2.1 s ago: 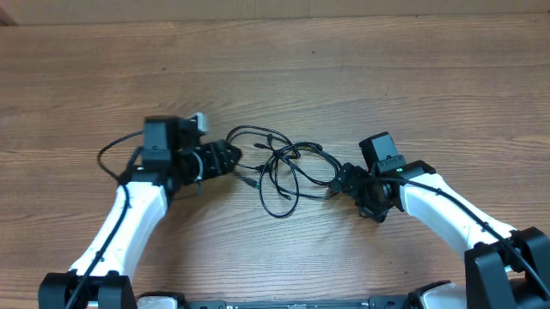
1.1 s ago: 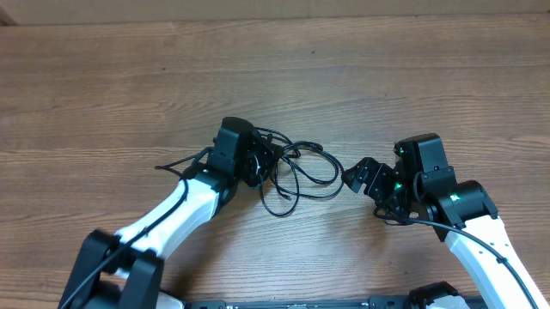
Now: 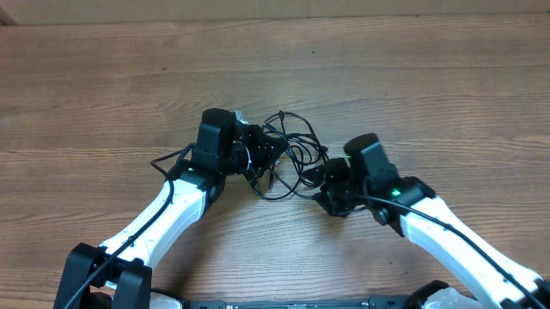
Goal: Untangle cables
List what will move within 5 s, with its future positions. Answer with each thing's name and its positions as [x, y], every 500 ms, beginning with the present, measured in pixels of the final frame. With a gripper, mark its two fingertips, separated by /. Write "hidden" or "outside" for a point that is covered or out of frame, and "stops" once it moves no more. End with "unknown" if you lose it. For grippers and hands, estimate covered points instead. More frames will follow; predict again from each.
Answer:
short black cable: [280, 160] [279, 163] [281, 161] [280, 159] [278, 155] [276, 152] [269, 150] [259, 147] stops
long black USB cable: [286, 152] [286, 154] [286, 153] [284, 152] [280, 150] [278, 150] [271, 148] [263, 148] stops
black USB cable: [290, 160] [288, 163] [289, 163] [287, 162] [284, 159] [282, 158] [276, 157] [267, 155] stops
robot's left gripper: [286, 145]/[286, 145] [283, 158]/[283, 158] [276, 167]/[276, 166] [282, 155]/[282, 155] [283, 155]/[283, 155] [283, 155]/[283, 155] [276, 147]/[276, 147] [261, 139]/[261, 139] [255, 148]/[255, 148] [256, 148]/[256, 148] [260, 150]/[260, 150]
robot's right gripper: [303, 176]/[312, 195] [298, 174]/[305, 191] [294, 164]/[306, 189] [300, 159]/[305, 183] [297, 150]/[297, 171] [291, 153]/[290, 173] [301, 138]/[304, 176] [293, 153]/[296, 174] [282, 152]/[283, 173] [281, 148]/[280, 165] [282, 141]/[281, 157]

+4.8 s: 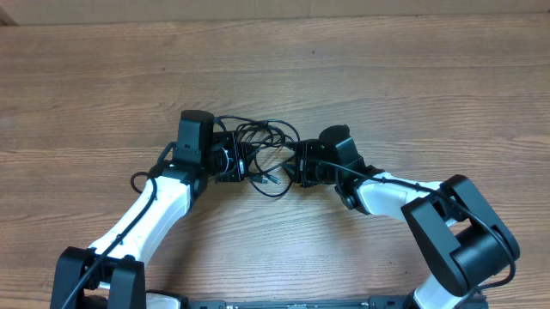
long black USB cable: [265, 150] [266, 152] [267, 154] [268, 155] [268, 160] [268, 164] [268, 165] [269, 165] [270, 164] [271, 164] [274, 163]
black USB cable: [268, 159] [271, 160] [273, 161] [275, 162] [280, 171] [284, 178] stops
robot's left gripper: [257, 149]/[257, 148] [263, 151]/[263, 151] [265, 153]/[265, 153] [240, 129]/[240, 128] [233, 138]/[233, 138] [224, 171]/[233, 161] [200, 201]/[228, 174] [234, 182]/[252, 154] [241, 175]/[254, 158] [247, 167]/[256, 156] [257, 154]/[257, 153]
robot's right gripper: [284, 145]/[283, 162] [280, 145]/[279, 156] [280, 151]/[280, 151] [311, 171]/[311, 171] [350, 167]/[351, 168] [376, 179]/[387, 192] [362, 174]/[388, 201] stops

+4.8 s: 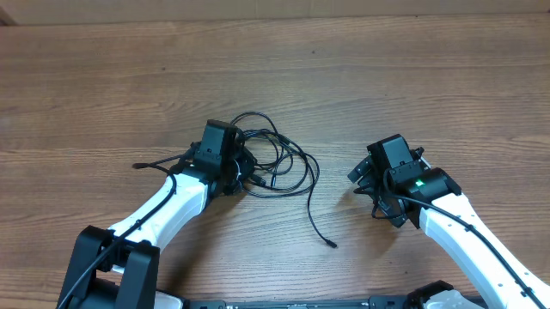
short black cable: [260, 145] [270, 143] [276, 143] [279, 143] [283, 144] [295, 146] [278, 134] [266, 124] [263, 115] [281, 109] [289, 105]
long black USB cable: [272, 164] [278, 162] [280, 163] [279, 166] [278, 169] [282, 178] [289, 188] [274, 178] [259, 165] [272, 161] [307, 162]
black USB cable: [285, 179] [290, 180] [292, 183] [291, 185] [291, 187] [298, 194] [302, 202] [281, 194] [262, 183] [274, 179] [308, 182]
robot's left gripper: [251, 164]/[251, 164] [272, 143]/[272, 143] [277, 144]/[277, 143] [273, 137]/[273, 137] [284, 149]/[284, 149] [303, 146]/[303, 147] [263, 110]/[263, 110] [248, 101]/[248, 101] [251, 80]/[251, 80] [286, 86]/[286, 86] [271, 71]/[271, 71]
robot's right gripper: [359, 175]/[389, 205] [359, 175]/[389, 205] [359, 175]/[389, 205] [357, 168]/[385, 199] [297, 160]/[322, 170] [300, 160]/[322, 168] [355, 170]/[381, 191] [315, 153]/[344, 168] [281, 165]/[300, 170] [283, 137]/[305, 155] [307, 150]/[333, 174]

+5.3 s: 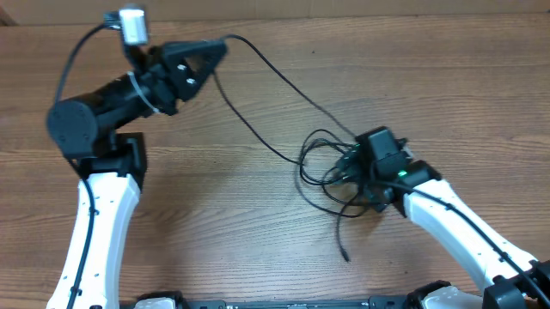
short black cable: [271, 99] [238, 87] [228, 108] [151, 117] [70, 180] [68, 191] [57, 205] [39, 222] [46, 203] [59, 183] [87, 180]
robot's left gripper: [217, 45]/[218, 45] [212, 55]/[212, 55] [196, 71]/[196, 71] [96, 85]/[96, 85] outside outside outside outside outside outside [64, 125]/[64, 125]
robot's right gripper: [349, 162]/[374, 191] [367, 160]/[394, 191] stops

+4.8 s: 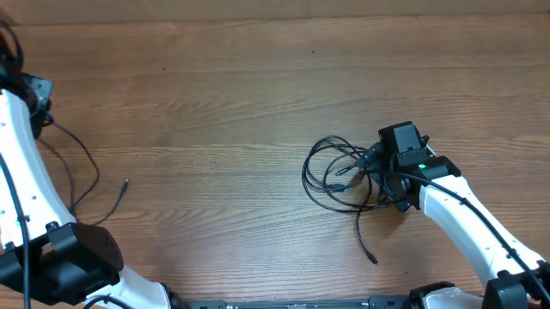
short black cable: [77, 176] [107, 189] [103, 208] [105, 208] [107, 208] [76, 215] [52, 222] [47, 223] stops
robot's left gripper: [37, 117]/[37, 117] [97, 168]/[97, 168] [87, 212]/[87, 212] [97, 227]/[97, 227] [92, 222]/[92, 220] [63, 231]/[63, 231] [32, 249]/[30, 244] [57, 242]/[45, 203] [37, 218]/[22, 175] [114, 166]/[123, 125] [197, 153]/[229, 130]

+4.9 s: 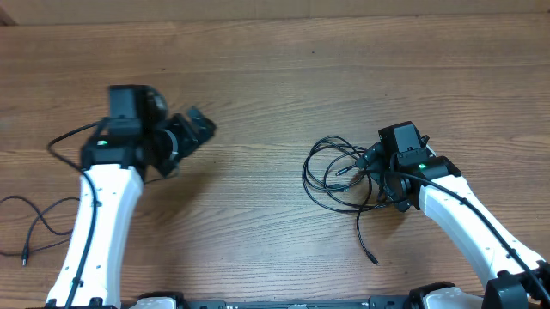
long black USB cable: [342, 170] [342, 170] [345, 171] [350, 172] [351, 173] [345, 165] [311, 134] [278, 120] [223, 120] [203, 119] [202, 118]
black USB cable: [344, 189] [343, 189] [343, 190] [344, 190] [346, 191] [344, 188] [333, 179] [316, 179] [275, 180] [229, 178] [228, 178]
robot's left gripper: [185, 152]/[215, 126] [221, 148]/[260, 137] [273, 132]/[312, 141] [321, 155]/[348, 170] [330, 160]/[346, 169] [331, 169]/[331, 169] [277, 82]/[277, 82] [237, 57]/[237, 57] [113, 35]/[113, 35] [146, 49]/[146, 49] [144, 45]/[145, 44]
robot's right gripper: [367, 162]/[395, 192] [355, 162]/[379, 188] [379, 142]/[410, 173] [405, 156]/[435, 187] [402, 162]/[434, 194] [401, 162]/[433, 194] [379, 163]/[411, 195] [338, 166]/[370, 194] [322, 162]/[354, 186] [281, 170]/[312, 177] [251, 160]/[271, 161]

